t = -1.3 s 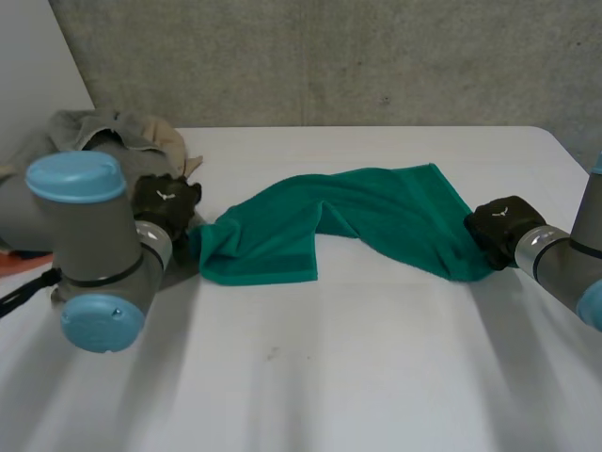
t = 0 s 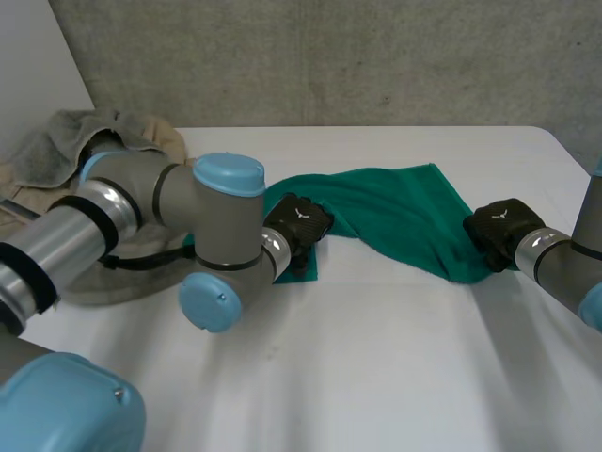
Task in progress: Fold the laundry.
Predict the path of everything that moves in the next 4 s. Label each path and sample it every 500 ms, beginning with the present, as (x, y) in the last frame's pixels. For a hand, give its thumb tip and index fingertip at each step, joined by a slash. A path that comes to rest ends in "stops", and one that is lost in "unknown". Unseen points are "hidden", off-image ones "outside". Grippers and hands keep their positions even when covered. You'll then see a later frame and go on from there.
green towel: (346, 222) (346, 222) (346, 222) (356, 236) (360, 221) (350, 147) (343, 107) (367, 206) (381, 266)
left black-gloved robot hand: (303, 269)/(327, 230) (309, 269)/(329, 249) (312, 267)/(326, 254) (242, 251)/(257, 234) (190, 172)/(202, 151) (153, 80)/(162, 57) (147, 78)/(156, 58) (177, 149)/(190, 129) (196, 191)/(211, 171)
right black-gloved robot hand: (496, 268)/(483, 253) (496, 268)/(483, 253) (496, 268)/(483, 253) (533, 280)/(516, 270) (562, 227)/(543, 218) (573, 136)/(554, 125) (566, 121)/(550, 109) (563, 212)/(545, 199) (562, 266)/(543, 253)

